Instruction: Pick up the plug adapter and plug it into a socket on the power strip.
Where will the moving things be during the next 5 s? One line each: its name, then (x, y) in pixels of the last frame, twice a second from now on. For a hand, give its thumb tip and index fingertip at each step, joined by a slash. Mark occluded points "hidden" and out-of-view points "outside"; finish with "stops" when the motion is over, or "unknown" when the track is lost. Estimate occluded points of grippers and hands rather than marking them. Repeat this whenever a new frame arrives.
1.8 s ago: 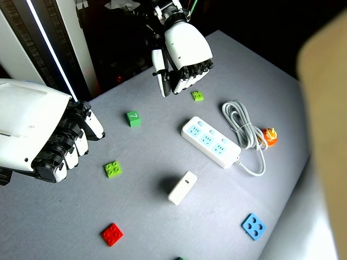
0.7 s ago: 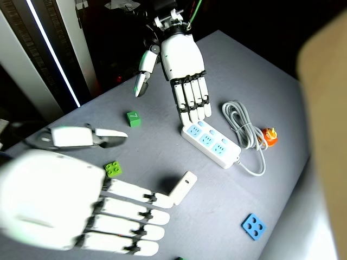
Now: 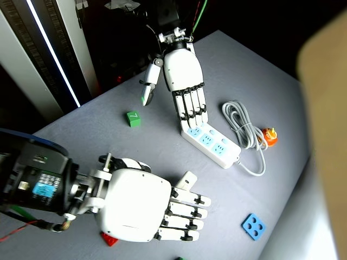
white plug adapter: (183, 188) (183, 188) (183, 188) (183, 188) (181, 186) (178, 184) (182, 185) (189, 177) hidden hidden hidden
left robot hand: (150, 171)/(210, 202) (162, 173)/(212, 200) (173, 175)/(213, 199) (176, 174)/(215, 196) (174, 175)/(208, 192) (173, 177)/(197, 190) (177, 178)/(191, 187) (183, 169)/(199, 179) (209, 139)/(226, 149) (227, 135)/(244, 146) (231, 136)/(248, 145)
right robot hand: (144, 105)/(186, 131) (148, 107)/(187, 132) (152, 110)/(189, 133) (155, 112)/(189, 133) stops

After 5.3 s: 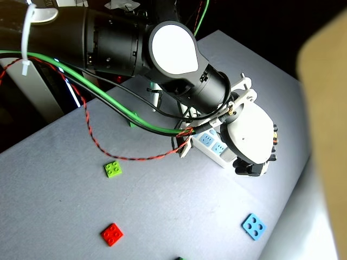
white plug adapter: (234, 146) (230, 146) (227, 146) (224, 146) stops
left robot hand: (230, 137)/(247, 146) (227, 136)/(242, 145) (223, 136)/(239, 145) (221, 137)/(236, 145) (219, 138)/(234, 146) (218, 137)/(234, 145) (218, 137)/(233, 145) (217, 137)/(232, 146) (217, 137)/(234, 145) (217, 133)/(245, 142) (217, 130)/(256, 138)

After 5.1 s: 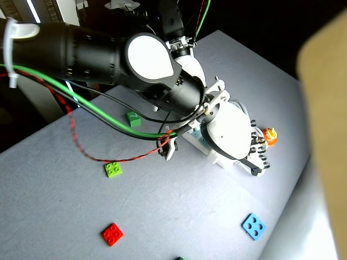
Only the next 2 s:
left robot hand: (217, 129)/(258, 138) (180, 118)/(215, 134) (149, 112)/(186, 133) (133, 110)/(179, 135) (129, 107)/(175, 134)
right robot hand: (156, 111)/(190, 132) (162, 109)/(192, 129) (171, 102)/(200, 117) (175, 93)/(203, 98) (169, 90)/(193, 91)

